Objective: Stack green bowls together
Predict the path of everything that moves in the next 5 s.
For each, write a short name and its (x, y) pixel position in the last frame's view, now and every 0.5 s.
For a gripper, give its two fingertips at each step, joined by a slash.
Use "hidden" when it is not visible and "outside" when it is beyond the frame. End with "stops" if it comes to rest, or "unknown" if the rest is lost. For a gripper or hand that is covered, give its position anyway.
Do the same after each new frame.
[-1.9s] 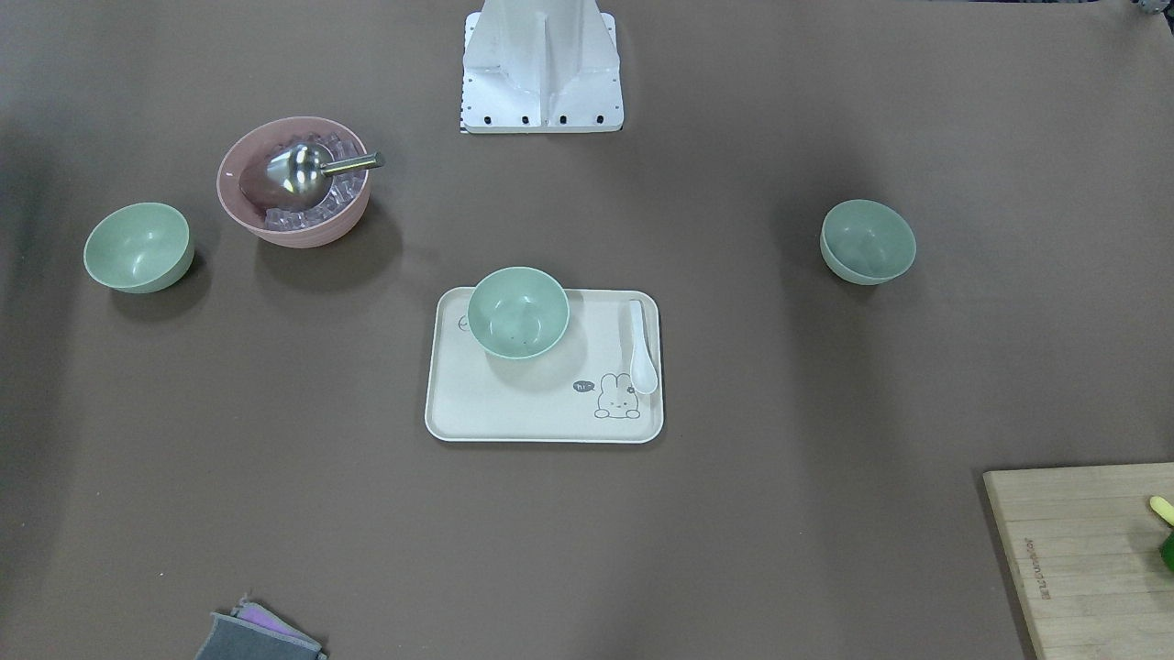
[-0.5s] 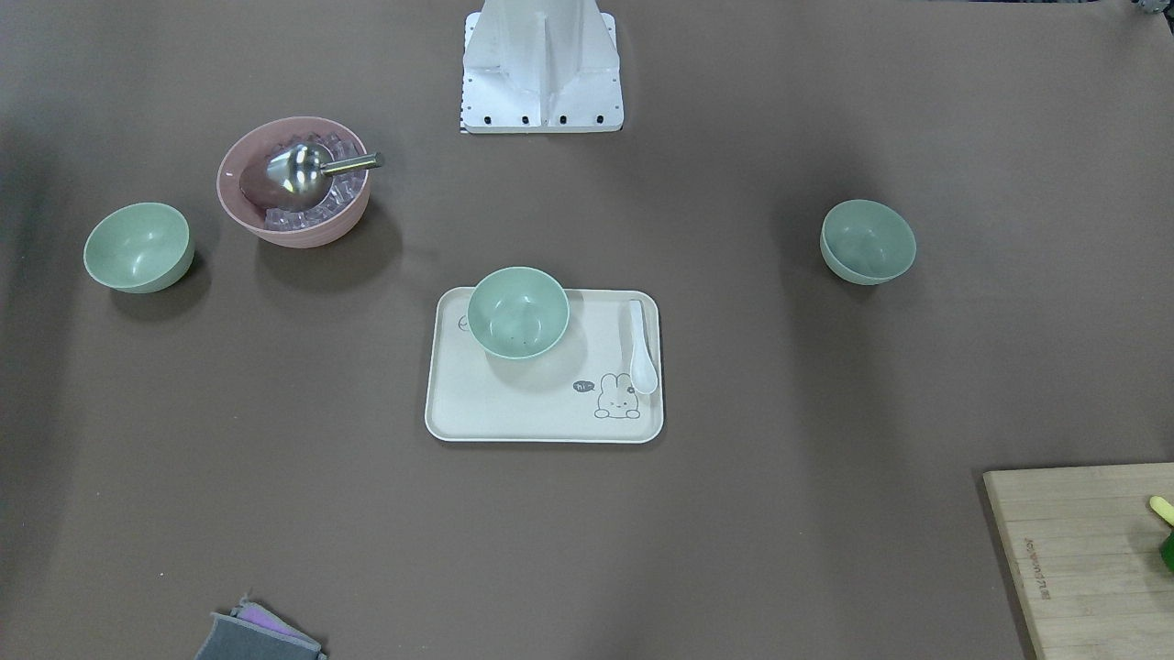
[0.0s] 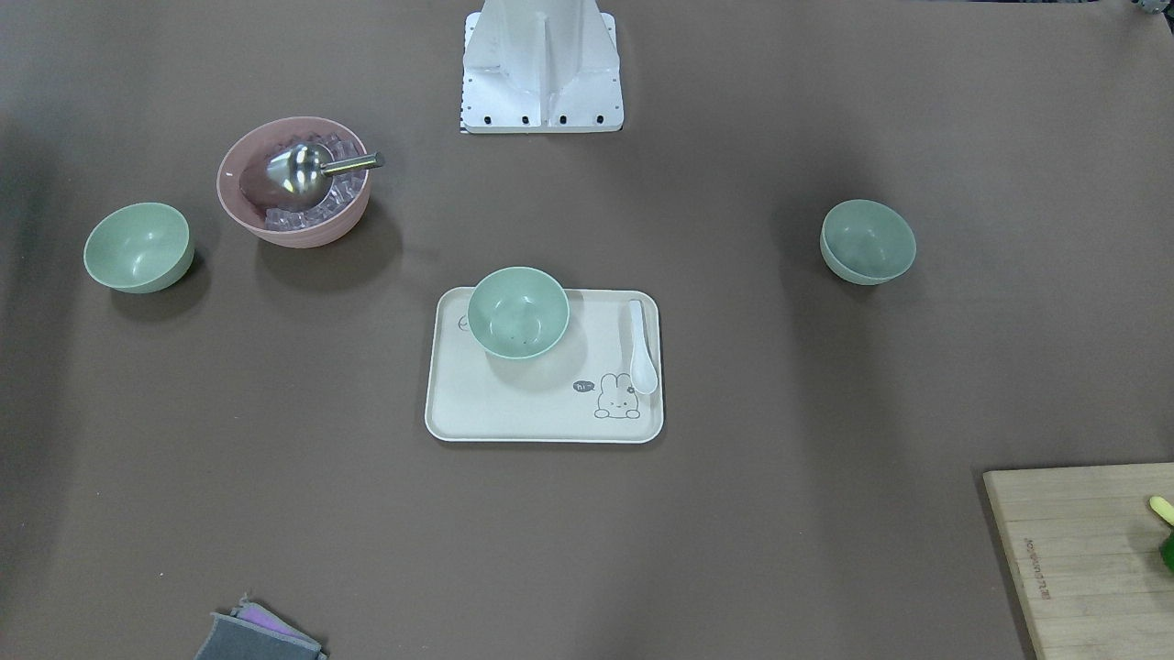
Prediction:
robot's left gripper: outside outside outside outside outside outside outside outside outside/(1134, 312) (1108, 314)/(1050, 308) (1002, 283)/(953, 271)

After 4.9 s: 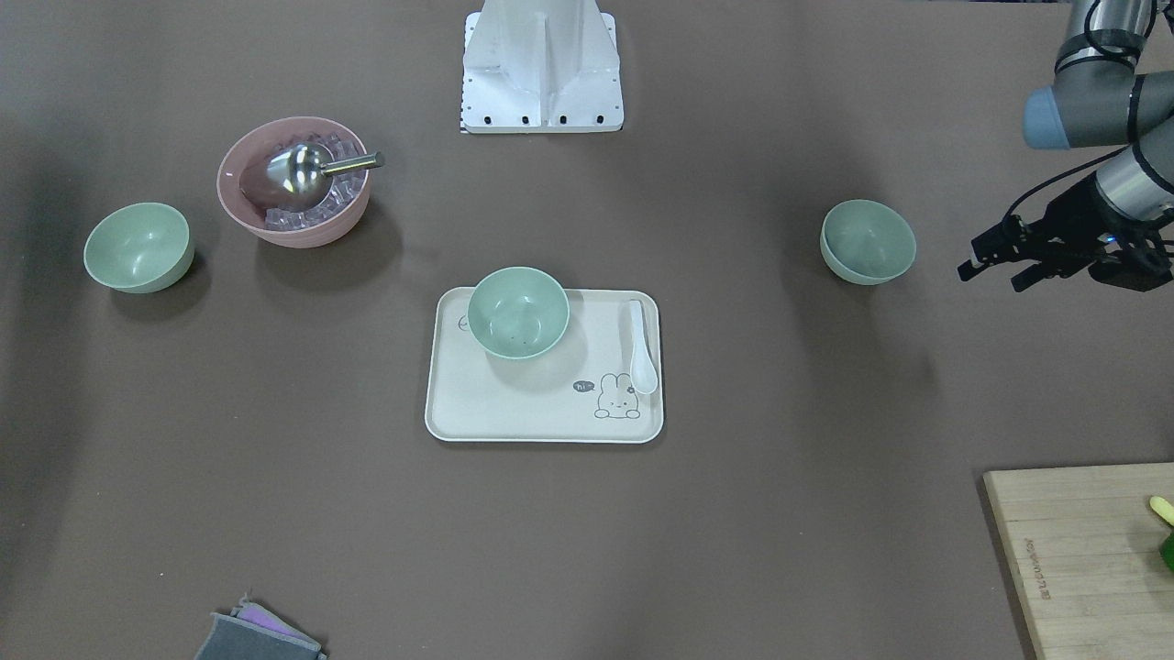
green bowl: (868, 242) (868, 242) (868, 242) (868, 242) (868, 242) (863, 238) (850, 224) (831, 216) (790, 239) (756, 262) (726, 277)
robot's left gripper: (1011, 288)/(961, 277) (953, 249)/(905, 233) (934, 255)/(903, 245) (928, 258)/(902, 250) (924, 263)/(900, 256) (907, 261)/(902, 259) (889, 237)/(887, 236) (873, 230)/(871, 229) (822, 250)/(820, 250) (795, 275)/(793, 275) (778, 282)/(776, 282)
robot's right gripper: outside outside outside outside outside outside outside outside (86, 284)/(27, 310) (119, 251)/(67, 277) (113, 251)/(75, 269)

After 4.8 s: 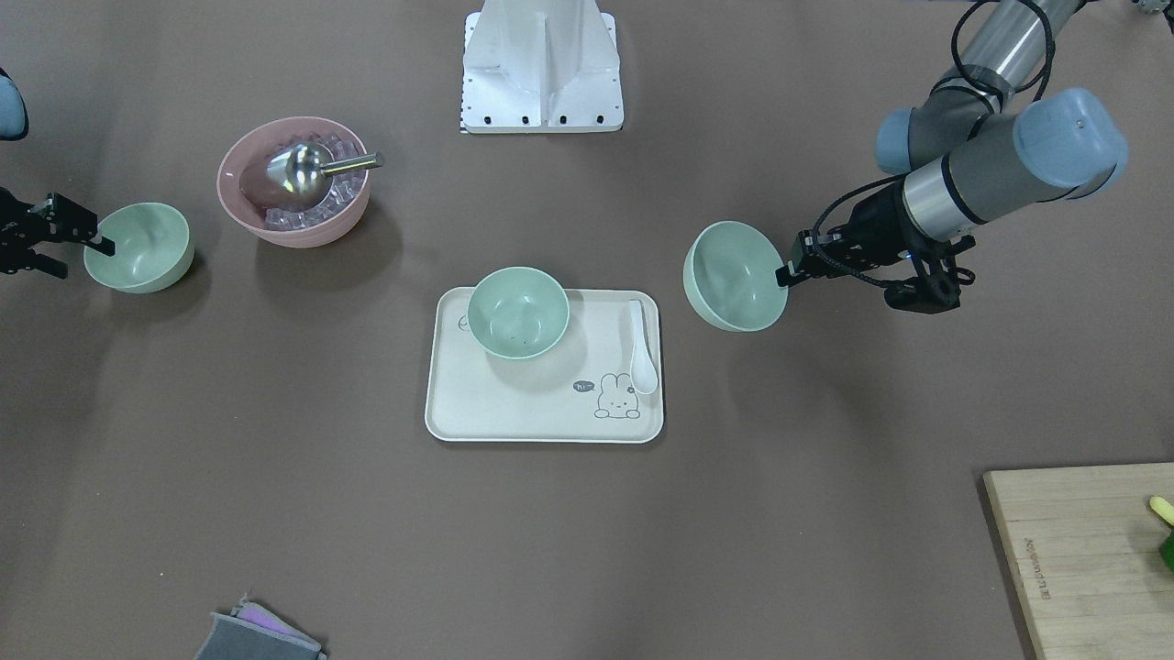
green bowl: (736, 277) (711, 277) (686, 277) (639, 278) (542, 283) (526, 286) (513, 287) (512, 291) (514, 298) (516, 306) (517, 308)
green bowl: (139, 247) (129, 241) (119, 235) (109, 237) (101, 260) (100, 266) (100, 269) (120, 271) (149, 273) (177, 274) (294, 271)
robot's left gripper: (781, 282)/(779, 281) (777, 282)/(775, 282) (767, 284)/(765, 284) (661, 277)/(658, 277) (591, 288)/(589, 288) (570, 290)/(567, 290) (561, 288)/(559, 287) (561, 298)/(558, 298) (579, 299)/(544, 295) (618, 291)/(559, 283) (689, 291)/(632, 285)
robot's right gripper: (116, 248)/(68, 272) (103, 255)/(88, 263) (91, 251)/(89, 252) (66, 257)/(64, 259) (61, 280)/(59, 282) (56, 290)/(54, 291) (62, 293)/(60, 294) (63, 293)/(60, 294) (63, 293)/(61, 294) (96, 301)/(94, 303) (279, 296)/(276, 298)

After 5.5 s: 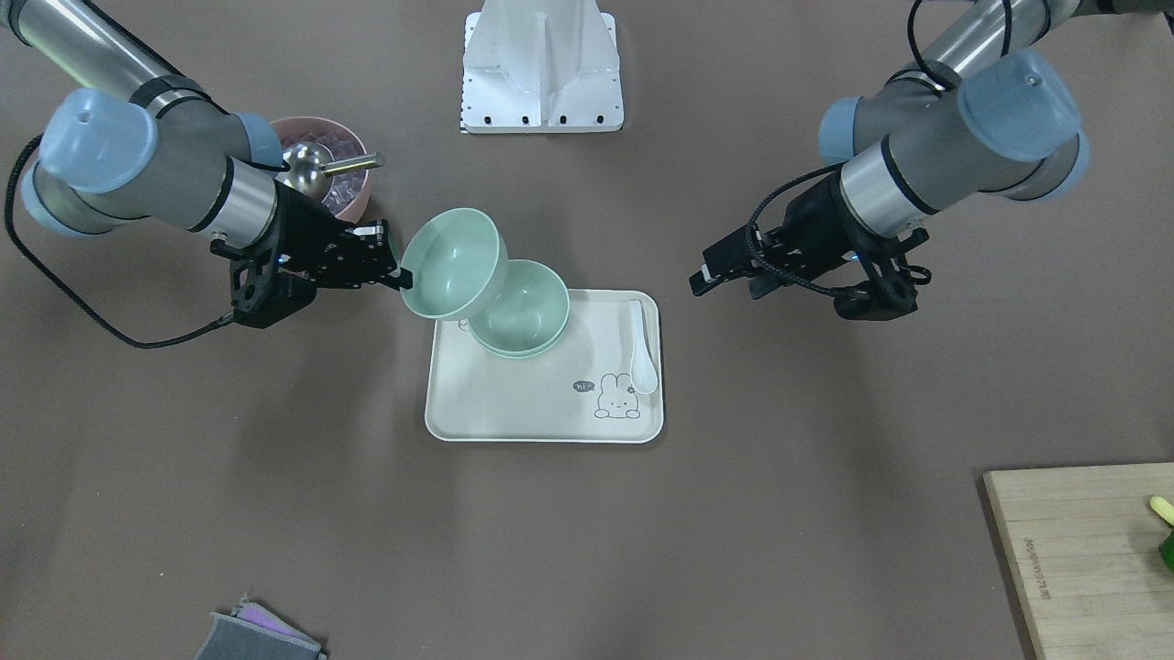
green bowl: (453, 264) (478, 270) (502, 276) (514, 282) (515, 290) (515, 297) stops
robot's left gripper: (745, 295)/(691, 290) (777, 295)/(726, 293) (780, 297)/(729, 296) (781, 298)/(730, 296) (783, 298)/(733, 298) (847, 319)/(798, 319) (1047, 354)/(987, 348) (1151, 338)/(1084, 339) outside/(1138, 332) outside/(1171, 335) outside/(1172, 334)
robot's right gripper: (413, 284)/(411, 285) (470, 287)/(467, 288) (475, 290)/(472, 291) (475, 290)/(471, 292) (486, 290)/(443, 305) (434, 309)/(371, 326) (264, 356)/(186, 375) (91, 382)/(3, 395) outside outside outside

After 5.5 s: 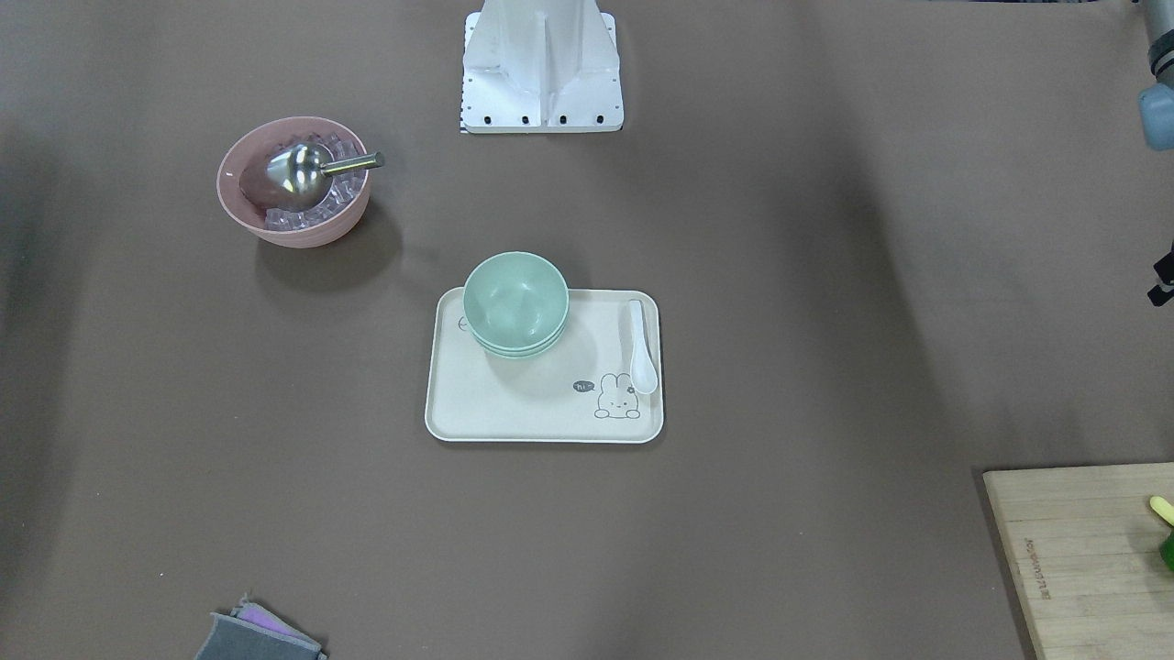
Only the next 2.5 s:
robot's left gripper: outside/(1156, 303) outside/(1159, 287) outside outside stops

